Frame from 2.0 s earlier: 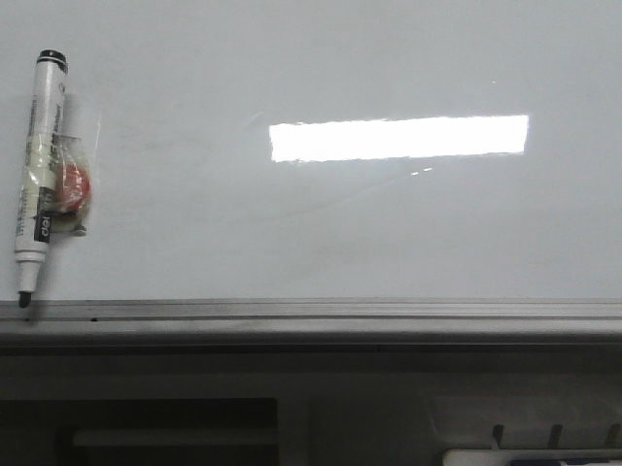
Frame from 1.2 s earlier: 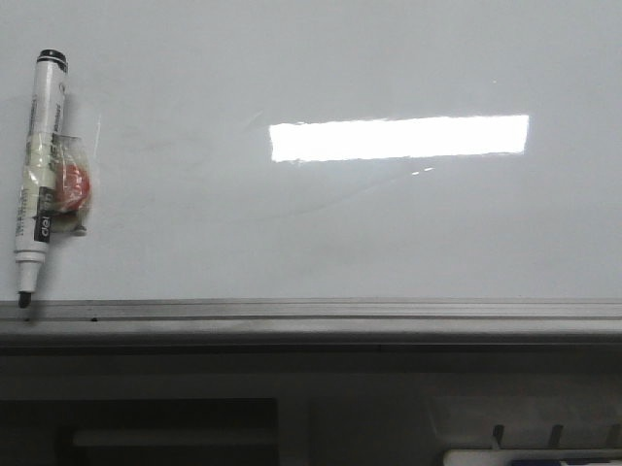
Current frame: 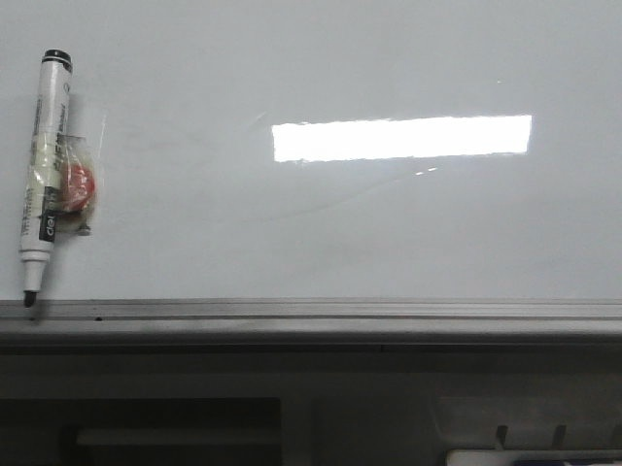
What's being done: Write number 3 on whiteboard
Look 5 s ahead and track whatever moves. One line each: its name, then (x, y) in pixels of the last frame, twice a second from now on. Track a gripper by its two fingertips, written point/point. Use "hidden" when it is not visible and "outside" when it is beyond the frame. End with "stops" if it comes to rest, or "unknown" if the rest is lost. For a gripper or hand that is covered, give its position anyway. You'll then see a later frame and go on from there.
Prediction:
white marker with taped red magnet: (46, 175) (46, 175) (46, 175) (46, 175) (46, 175) (46, 175) (58, 172) (72, 160) (79, 116) (101, 88) (162, 116)
left gripper: outside outside outside outside outside (27, 197)/(10, 180) (53, 222)/(32, 200) (79, 239)/(53, 212) (77, 201)/(49, 167) (86, 180)/(58, 136) (127, 216)/(102, 156)

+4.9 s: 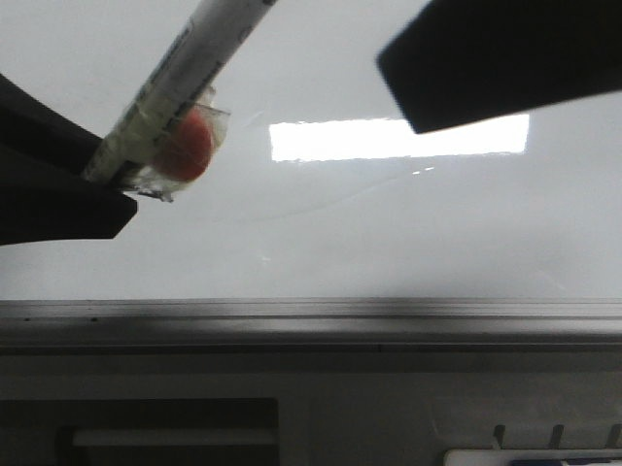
white marker with taped red magnet: (163, 112) (155, 131) (154, 144) (184, 62) (245, 4) (263, 12) (306, 49) (318, 116) (261, 130) (213, 140) (196, 136)
left gripper: (126, 216)/(101, 155) (130, 219)/(105, 159) (109, 226)/(90, 136) outside outside outside outside outside outside (146, 199)/(114, 130) (169, 209)/(138, 161)
right gripper: (397, 95)/(428, 73) (95, 93)/(170, 83) (128, 129)/(172, 114) outside outside outside (307, 27)/(326, 21) (317, 99)/(338, 89) (261, 110)/(284, 99) (203, 118)/(240, 101) (139, 116)/(236, 71)

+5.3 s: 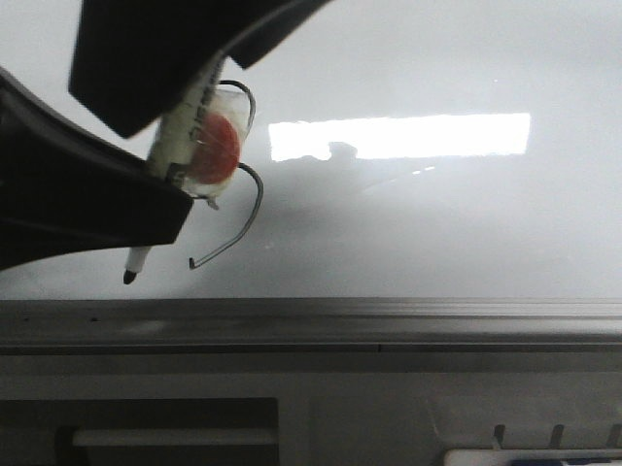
white marker with taped red magnet: (187, 134) (84, 146) stops
left gripper: (183, 216)/(152, 180) (107, 204)/(53, 107) (126, 190)/(55, 92) outside outside outside outside outside outside outside outside

